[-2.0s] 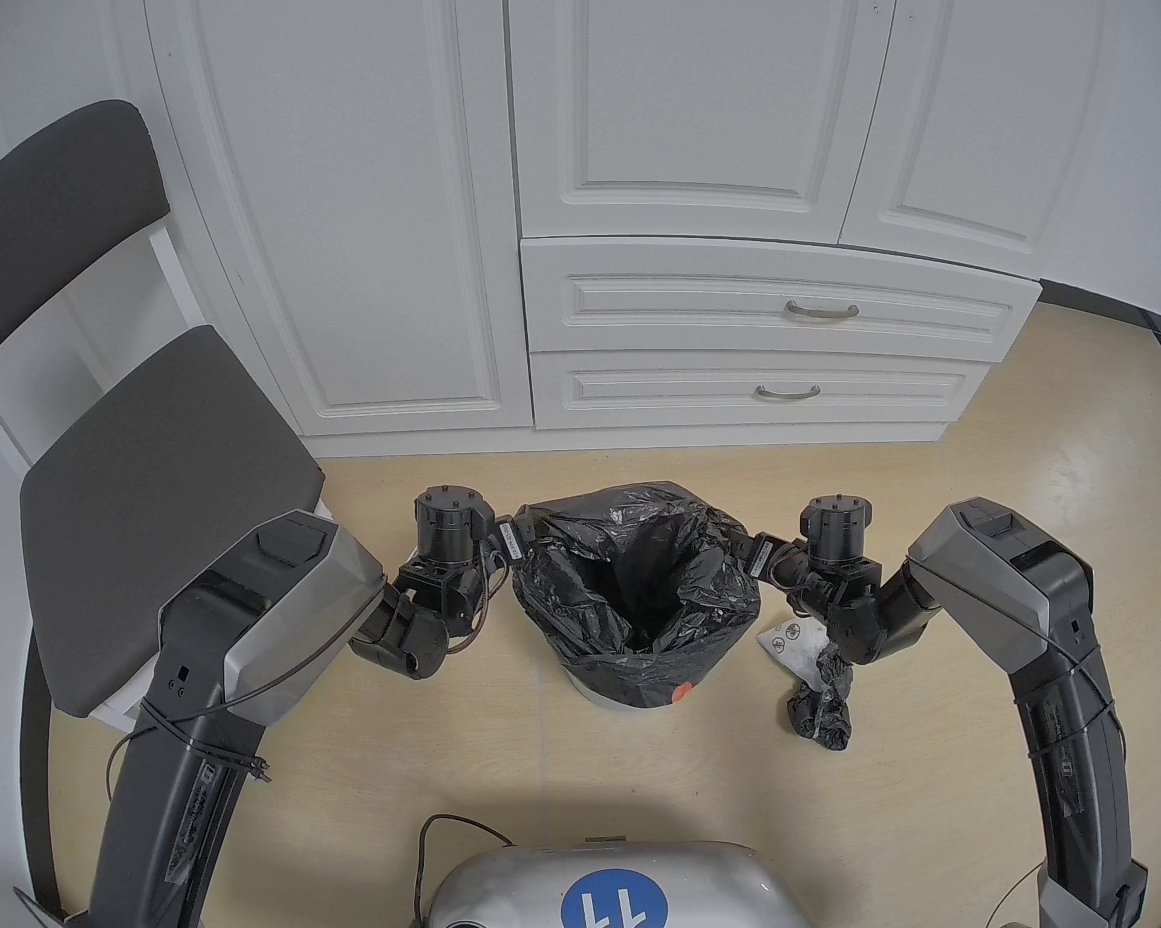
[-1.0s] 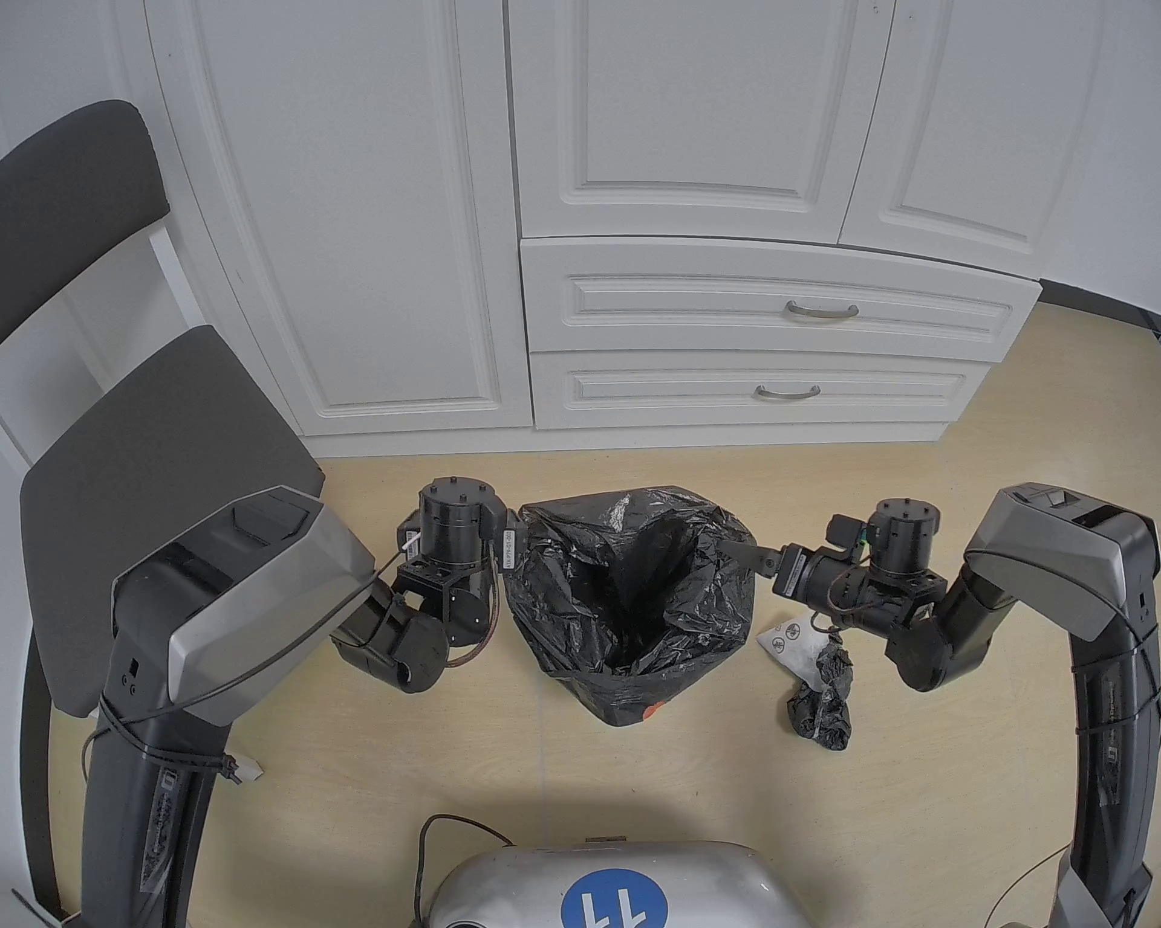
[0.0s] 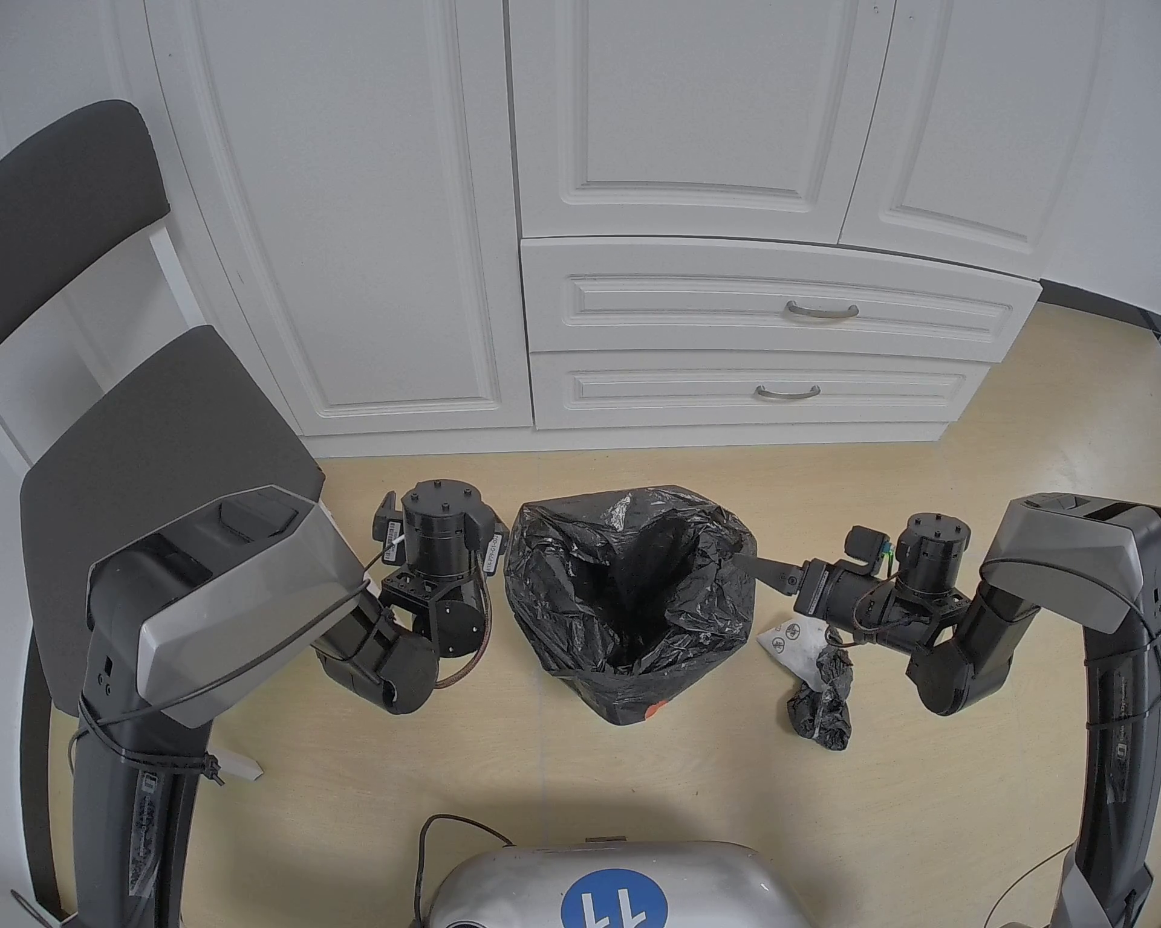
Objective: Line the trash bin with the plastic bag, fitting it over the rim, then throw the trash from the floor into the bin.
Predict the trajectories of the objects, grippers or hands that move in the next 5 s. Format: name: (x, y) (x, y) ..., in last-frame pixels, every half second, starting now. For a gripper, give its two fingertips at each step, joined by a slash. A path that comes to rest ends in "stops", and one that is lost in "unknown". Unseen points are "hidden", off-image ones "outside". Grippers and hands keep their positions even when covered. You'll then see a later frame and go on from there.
black plastic bag: (631, 598) (631, 598) (631, 598) (631, 598) (633, 598) (632, 600) (624, 608) (603, 619) (577, 627) (566, 649) (577, 662)
white trash bin: (633, 609) (633, 609) (633, 609) (633, 609) (633, 609) (632, 610) (625, 615) (606, 626) (582, 638) (575, 656) (583, 668)
robot's left gripper: (394, 498)/(482, 509) (401, 490)/(489, 499) (442, 492)/(531, 494) (456, 516)/(537, 512) (457, 533)/(534, 526) (456, 547)/(530, 539) (453, 552)/(526, 544) (438, 535)/(514, 527) (432, 527)/(510, 520) (423, 567)/(504, 576) (403, 597)/(484, 620)
robot's right gripper: (737, 561)/(774, 571) (742, 536)/(785, 545) (753, 525)/(818, 528) (731, 561)/(801, 558) (742, 548)/(810, 547) (738, 564)/(804, 566) (732, 592)/(798, 591) (699, 650)/(769, 640) (660, 696)/(733, 676) (645, 736)/(718, 706) (658, 721)/(732, 686)

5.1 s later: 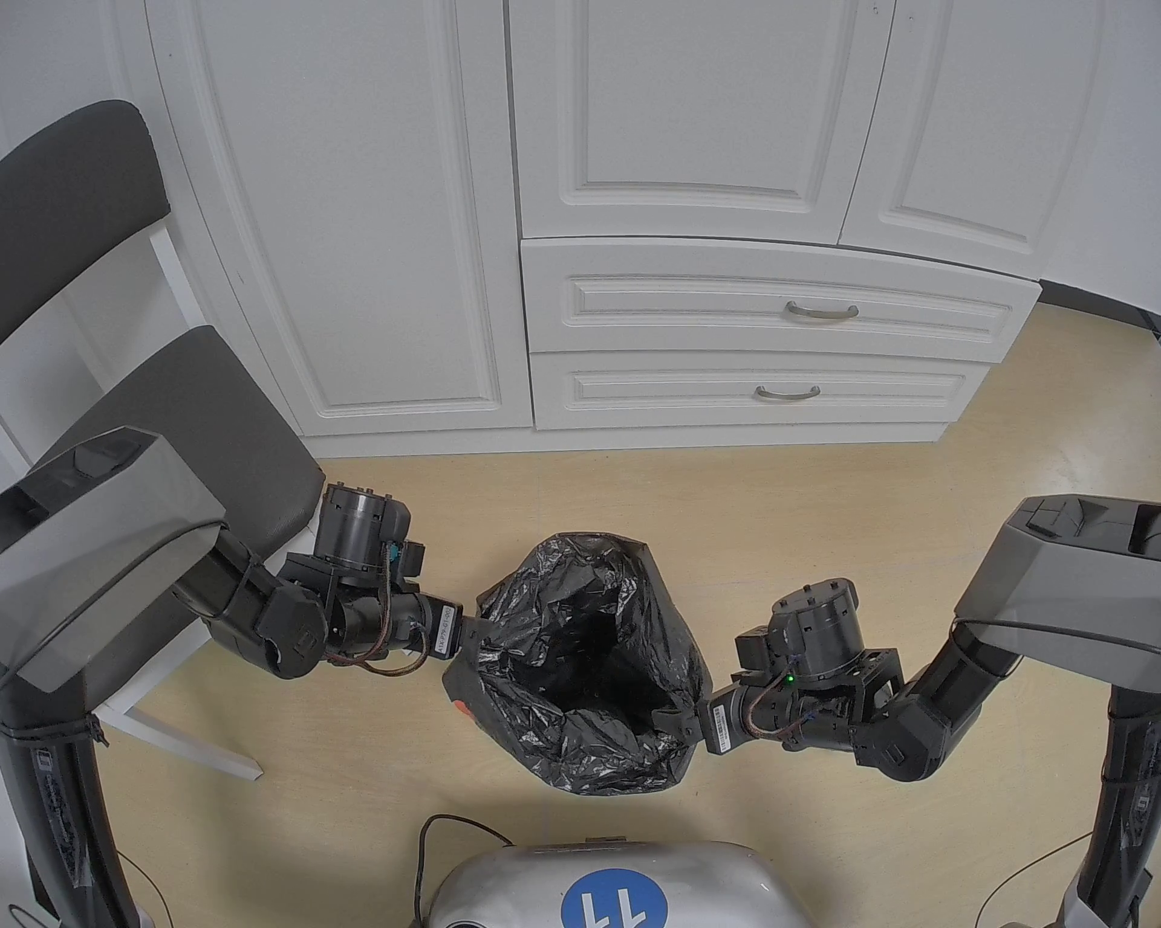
black plastic bag: (579, 665) (582, 666) (585, 667) (588, 670) (591, 675) (592, 678) (593, 676) (599, 673) (599, 677) (596, 684) (595, 687)
robot's left gripper: (406, 599)/(487, 623) (405, 629)/(480, 663) (395, 640)/(468, 672) (411, 646)/(483, 666) (411, 657)/(486, 678) (399, 664)/(480, 685) (384, 673)/(468, 695) (369, 671)/(455, 693) stops
robot's right gripper: (659, 714)/(734, 679) (673, 678)/(748, 648) (680, 660)/(755, 633) (685, 646)/(760, 621) (660, 614)/(737, 582) (635, 652)/(706, 593) (689, 648)/(753, 583) (728, 615)/(792, 556) (720, 631)/(779, 575) (712, 648)/(769, 599) (713, 650)/(770, 606)

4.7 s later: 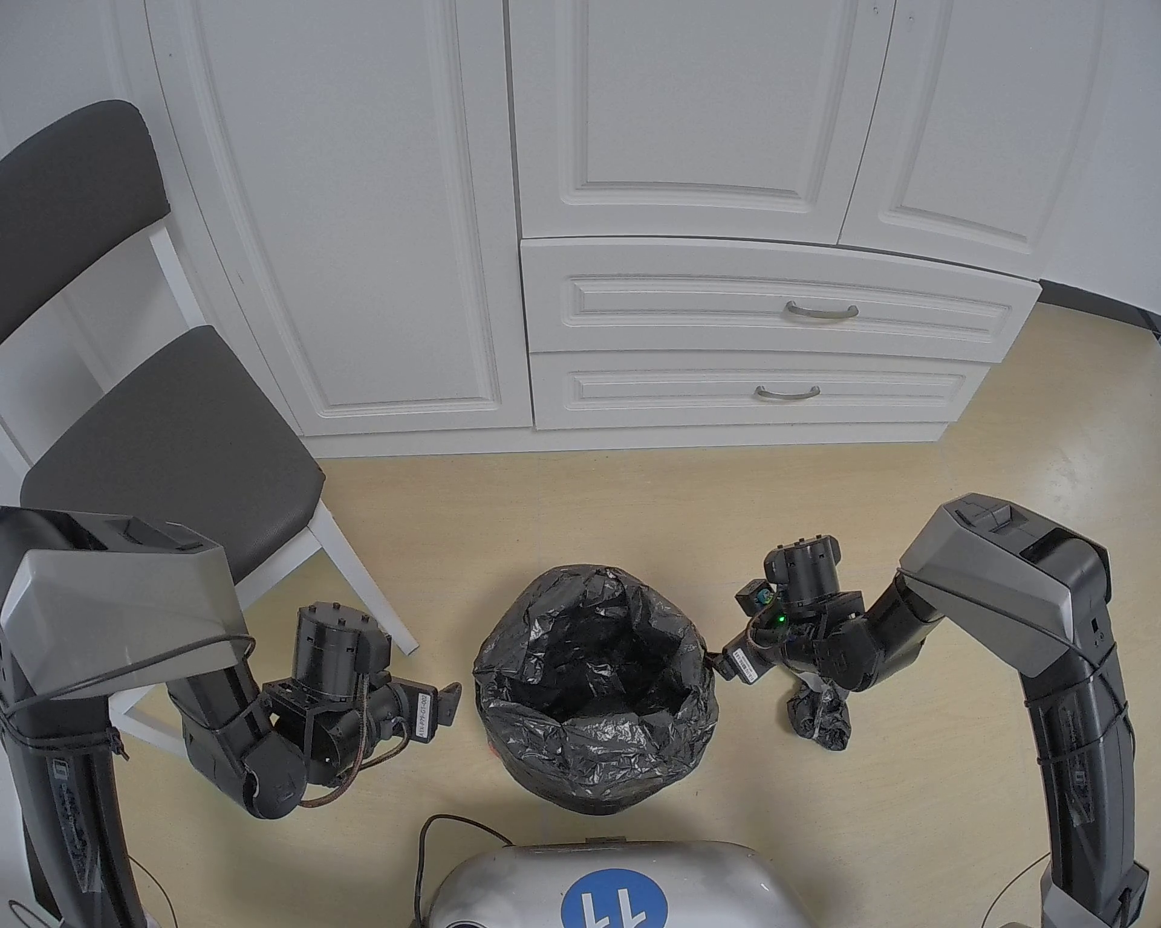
robot's left gripper: (369, 666)/(455, 687) (360, 668)/(446, 687) (362, 661)/(448, 680) (364, 672)/(449, 690) (357, 667)/(443, 686) (356, 670)/(442, 689) (360, 669)/(446, 687) (350, 669)/(437, 688) (386, 663)/(467, 681) (411, 668)/(487, 683) (400, 668)/(478, 679)
robot's right gripper: (711, 655)/(768, 607) (714, 645)/(772, 603) (713, 641)/(773, 610) (738, 625)/(800, 590) (705, 660)/(766, 625) (699, 659)/(756, 633) (691, 650)/(747, 630) (706, 653)/(760, 638) (742, 612)/(799, 598) (770, 585)/(827, 574) (787, 567)/(845, 556)

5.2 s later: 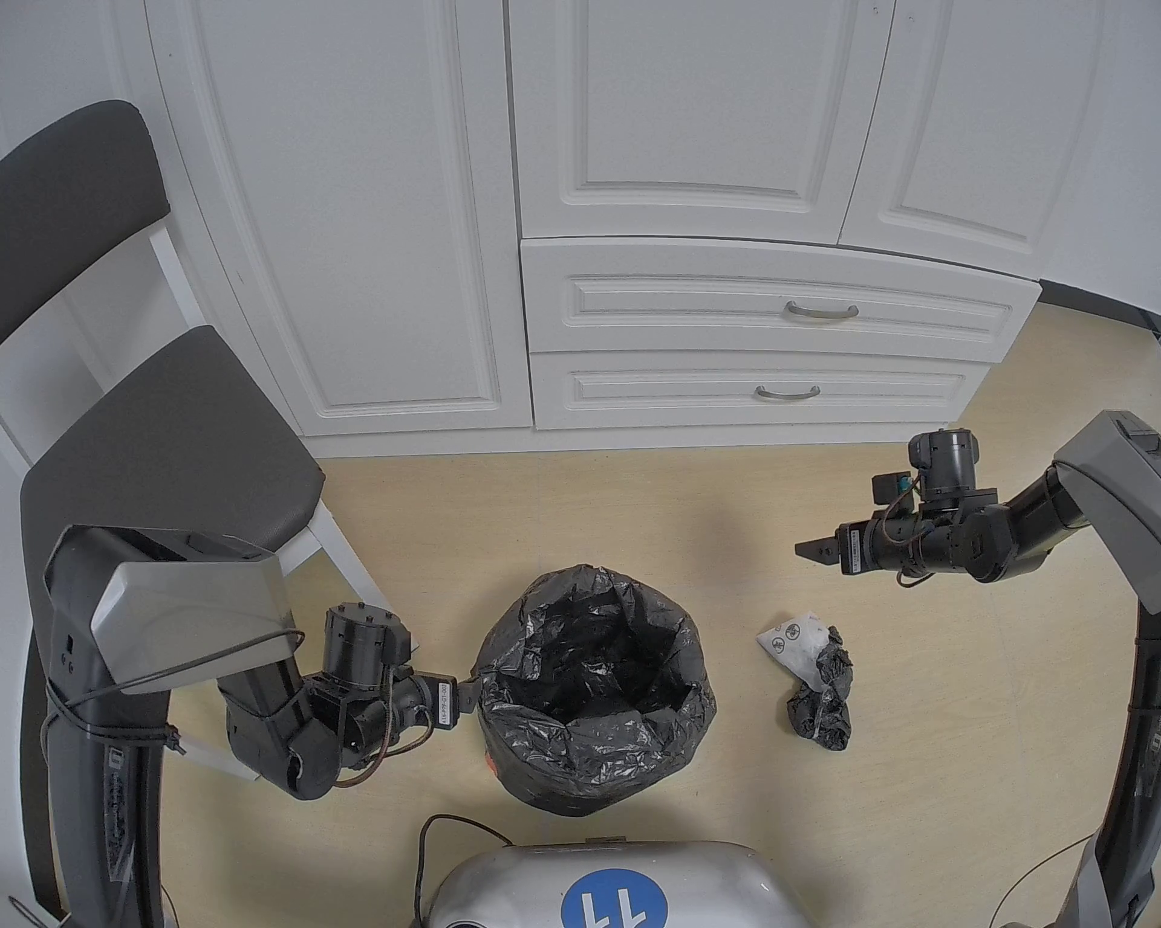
crumpled black and white wrapper: (811, 678) (811, 678) (811, 678) (811, 678) (810, 675) (809, 670) (812, 641) (821, 548) (783, 459) (711, 386) (651, 465)
robot's left gripper: (397, 668)/(477, 680) (368, 664)/(452, 677) (336, 664)/(423, 678) (317, 673)/(405, 683) (310, 655)/(399, 663) (301, 636)/(392, 643) (300, 627)/(392, 635) (262, 582)/(356, 595) (214, 535)/(312, 556) (139, 467)/(242, 489) (59, 432)/(159, 452)
robot's right gripper: (801, 548)/(860, 537) (821, 559)/(878, 544) (810, 599)/(866, 594) (802, 669)/(857, 660) (794, 678)/(849, 669) (804, 675)/(852, 665) (829, 641)/(834, 640) (850, 554)/(855, 553) (817, 437)/(823, 435) (725, 401)/(733, 399) (663, 421)/(671, 419)

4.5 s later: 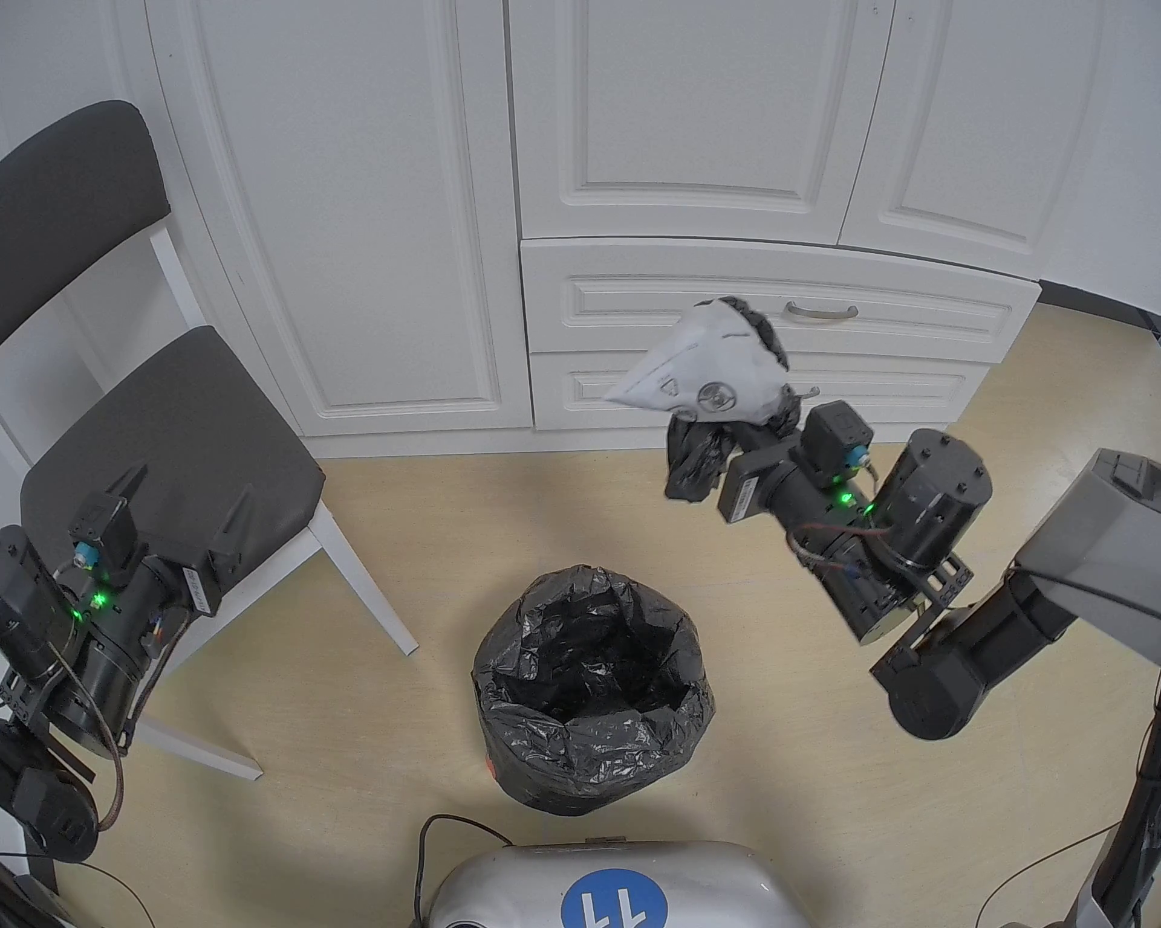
crumpled black and white wrapper: (711, 386) (651, 465) (591, 544) (566, 617) (574, 640) (584, 653) (609, 679) stops
robot's left gripper: (139, 467)/(242, 489) (59, 432)/(159, 452) (49, 433)/(146, 449) (48, 435)/(144, 451) (51, 440)/(148, 458) (52, 441)/(149, 460) (54, 442)/(151, 462) (79, 473)/(178, 496) (161, 570)/(261, 602) (117, 566)/(208, 591) outside/(23, 490)
robot's right gripper: (725, 401)/(733, 399) (663, 421)/(671, 419) (606, 539)/(613, 537) (590, 624)/(596, 621) (600, 649)/(606, 646) (566, 667)/(636, 636) (566, 641)/(644, 609) (647, 627)/(731, 593) (822, 556)/(913, 527) (976, 579)/(1054, 558) outside

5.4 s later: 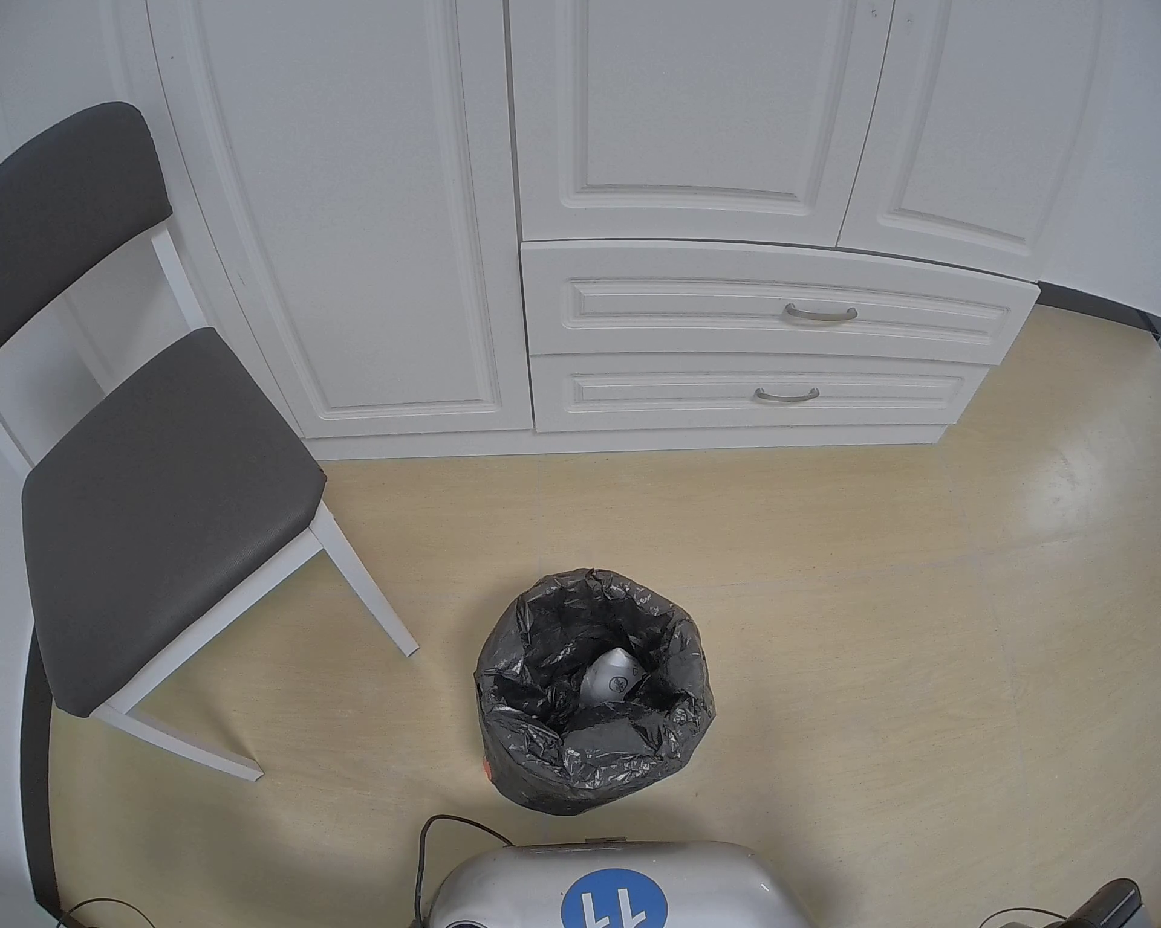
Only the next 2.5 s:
robot's left gripper: outside outside outside/(3, 736) (24, 765)/(101, 793) (31, 763)/(117, 805) (37, 762)/(125, 812)
robot's right gripper: outside outside outside (1105, 764)/outside (1079, 792)/(1142, 748) (1078, 793)/(1142, 748)

